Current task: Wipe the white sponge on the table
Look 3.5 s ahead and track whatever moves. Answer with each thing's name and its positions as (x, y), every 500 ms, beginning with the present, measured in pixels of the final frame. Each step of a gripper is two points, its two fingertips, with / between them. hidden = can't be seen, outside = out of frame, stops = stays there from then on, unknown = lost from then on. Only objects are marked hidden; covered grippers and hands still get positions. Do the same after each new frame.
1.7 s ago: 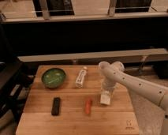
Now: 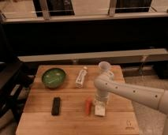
white sponge: (100, 110) (96, 106) (97, 106) (99, 105) (101, 105) (105, 107) (110, 112) (108, 115)
robot's right gripper: (102, 106)/(101, 106) (101, 103)/(92, 102) (104, 103)/(90, 101) (101, 102)/(94, 101) (100, 101)/(99, 101) (109, 101)/(108, 101) (117, 108)/(116, 107) (108, 111)/(107, 111)

